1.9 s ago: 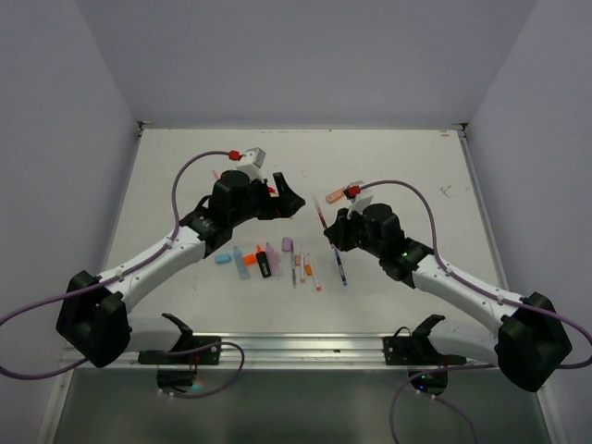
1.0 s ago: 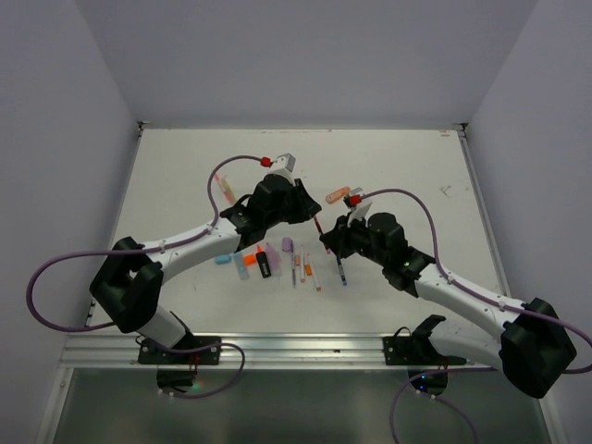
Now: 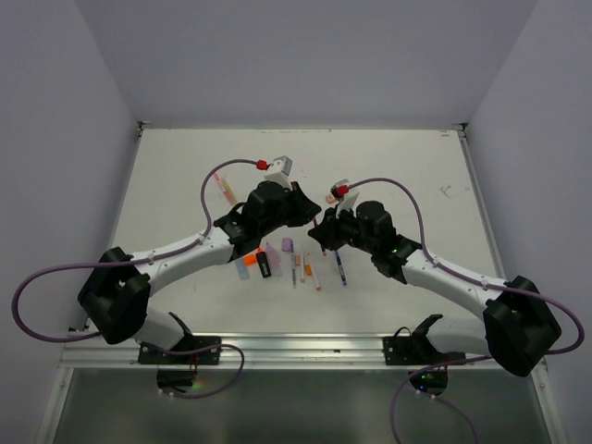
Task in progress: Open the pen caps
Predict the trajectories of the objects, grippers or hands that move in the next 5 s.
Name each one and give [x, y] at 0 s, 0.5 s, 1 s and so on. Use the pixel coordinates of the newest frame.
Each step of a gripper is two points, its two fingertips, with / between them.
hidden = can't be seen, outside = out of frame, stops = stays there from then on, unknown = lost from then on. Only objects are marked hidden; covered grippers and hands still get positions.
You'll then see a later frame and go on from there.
red pen: [318, 233] [328, 247] [342, 259] [369, 256] [368, 260] [364, 262] stops
robot's left gripper: [316, 207]/[319, 207] [316, 198]/[318, 198] [294, 149]/[296, 148] [342, 238]/[345, 238] [345, 256]/[354, 255] [331, 234]/[354, 234] [289, 223]/[318, 221] [268, 224]/[296, 220] [266, 227]/[294, 223] [264, 228]/[292, 224] [261, 226]/[289, 221]
robot's right gripper: [310, 232]/[311, 231] [316, 236]/[318, 235] [334, 256]/[337, 256] [365, 252]/[367, 252] [362, 258]/[364, 258] [357, 258]/[361, 258] [348, 253]/[360, 253] [346, 249]/[357, 249] [340, 245]/[350, 245] [348, 244]/[360, 245] [344, 245]/[362, 246]

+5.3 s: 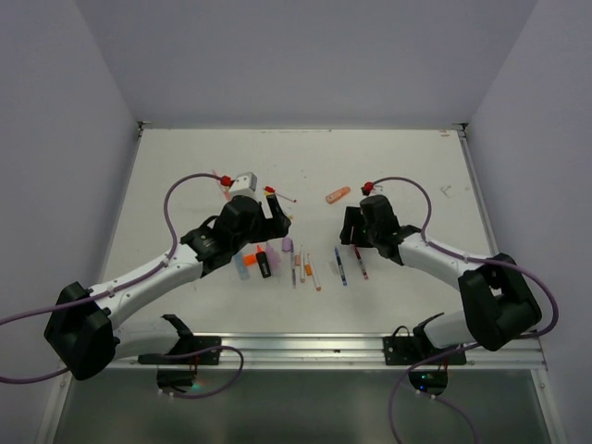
white marker with yellow tip: [278, 205] [278, 205] [278, 205] hidden [282, 224] [283, 235] [283, 235] [283, 236] [282, 236] hidden [285, 232]
yellow marker cap: [268, 195] [268, 195] [268, 195] hidden [272, 214] [275, 223] [275, 223] [275, 224] [276, 224] hidden hidden
robot's left gripper: [260, 225]/[288, 221] [241, 227]/[268, 219] [219, 235]/[244, 223] [220, 237]/[245, 226] [233, 226]/[253, 215] [262, 215]/[276, 209] [267, 218]/[280, 212] [273, 219]/[279, 215] [276, 217]/[278, 216] [279, 217]/[282, 216] [277, 211]/[280, 210]
robot's right gripper: [341, 235]/[360, 236] [305, 213]/[321, 209] [276, 212]/[288, 205] [279, 212]/[280, 211] [286, 227]/[287, 227] [287, 242]/[288, 242] [286, 240]/[286, 239] [286, 241]/[286, 241] [284, 244]/[287, 241] [273, 240]/[282, 234] [279, 237]/[281, 236]

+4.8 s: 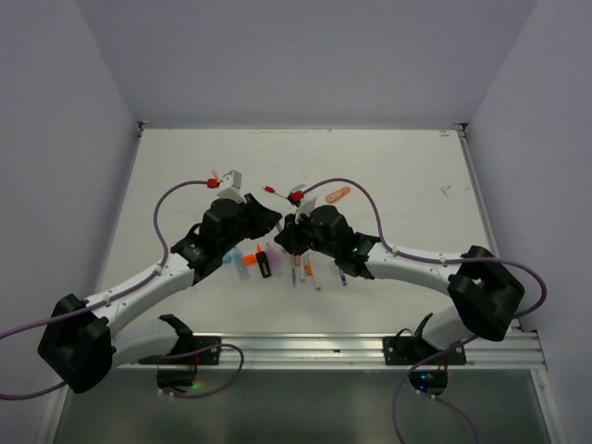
white marker with yellow tip: [282, 234] [289, 230] [308, 254] [326, 263] hidden [327, 266] stops
yellow marker cap: hidden [283, 216] hidden [298, 228] [308, 248] [311, 259] [322, 261] hidden [314, 256] stops
robot's left gripper: [276, 214]/[279, 213] [280, 206]/[283, 204] [241, 149]/[243, 147] [294, 206]/[297, 205] [311, 247]/[314, 246] [313, 257]/[316, 257] [316, 259]/[321, 259] [304, 254]/[323, 252] [240, 203]/[269, 194] [206, 179]/[222, 171] [209, 181]/[218, 177]
robot's right gripper: [277, 238]/[279, 236] [284, 234]/[286, 232] [304, 269]/[307, 267] [324, 265]/[327, 264] [326, 263]/[329, 262] [323, 258]/[335, 257] [335, 245]/[353, 245] [338, 246]/[357, 246] [334, 246]/[362, 245] [331, 249]/[360, 245] [328, 255]/[356, 250]

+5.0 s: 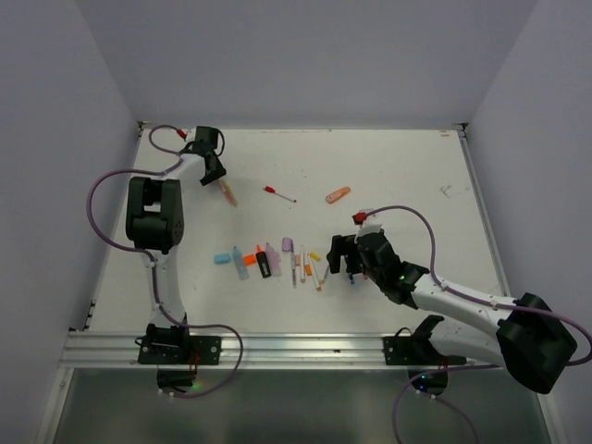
slim pink highlighter: [222, 187] [217, 195] [223, 196] [260, 206] [272, 211] [279, 219] [281, 223] [285, 226] [294, 244] [311, 247] [323, 218]
robot's left gripper: [209, 181]/[218, 177] [211, 184]/[213, 183] [218, 180]/[219, 179] [259, 192]/[260, 192] [269, 196]/[270, 196] [267, 200]/[277, 198] [278, 201]/[282, 201] [279, 202]/[280, 202] [281, 185]/[283, 184] [260, 136]/[262, 135] [299, 199]/[301, 199]
robot's right gripper: [328, 255]/[356, 250] [327, 254]/[355, 248] [297, 241]/[321, 231] [263, 228]/[280, 219] [263, 221]/[266, 219] [275, 232]/[276, 231] [275, 233]/[277, 232] [277, 236]/[279, 234] [285, 236]/[287, 235] [303, 267]/[305, 266] [321, 225]/[324, 224]

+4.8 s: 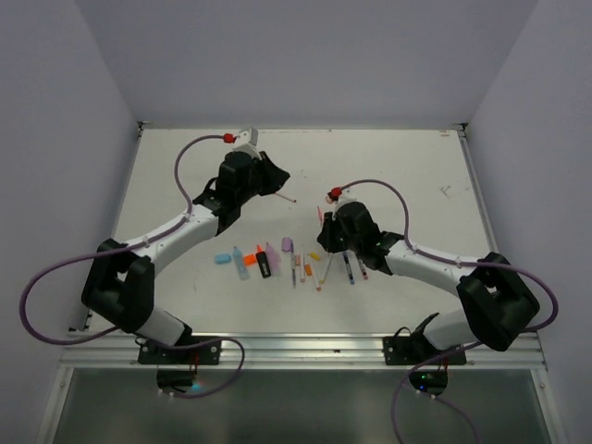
slim yellow highlighter: hidden [228, 191] [228, 191] [228, 191] [228, 191] [228, 191] [227, 192] [238, 197] [258, 205] [276, 213] [278, 214]
robot's left gripper: [286, 175]/[288, 175] [309, 221]/[311, 221] [309, 226]/[315, 226] [299, 213]/[312, 211] [237, 190]/[262, 180] [219, 195]/[236, 188] [227, 195]/[230, 193] [236, 207]/[237, 206] [269, 208]/[270, 208] [276, 216]/[277, 216] [268, 214]/[282, 214]
robot's right gripper: [319, 238]/[321, 237] [318, 227]/[320, 227] [316, 231]/[323, 230] [314, 227]/[328, 227] [313, 222]/[340, 220] [313, 226]/[340, 223] [311, 227]/[338, 223] [293, 233]/[317, 225] [270, 239]/[290, 228] [269, 230]/[280, 223] [274, 230]/[276, 229]

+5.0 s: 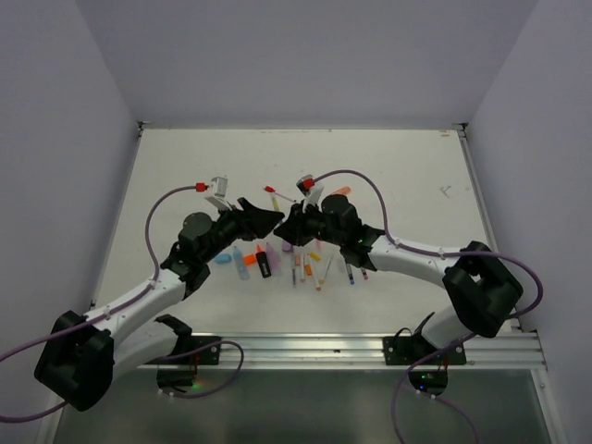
slim yellow highlighter: [278, 215] [285, 227] [283, 228] [281, 228] [281, 228] [286, 218] [300, 231] [315, 246] [312, 235] [304, 234] [303, 237]
robot's left gripper: [267, 214]/[282, 213] [274, 203]/[287, 204] [279, 204]/[281, 204] [279, 206]/[281, 206] [277, 205]/[279, 205] [277, 192]/[278, 192] [219, 138]/[220, 137] [252, 164]/[254, 163] [287, 218]/[290, 217] [290, 223]/[294, 222] [283, 221]/[297, 218]
robot's right gripper: [275, 231]/[277, 230] [281, 240]/[283, 239] [280, 241]/[282, 239] [275, 238]/[282, 232] [276, 235]/[278, 233] [281, 226]/[283, 224] [296, 269]/[298, 268] [310, 247]/[313, 246] [305, 228]/[308, 228] [302, 233]/[305, 233] [295, 229]/[306, 228]

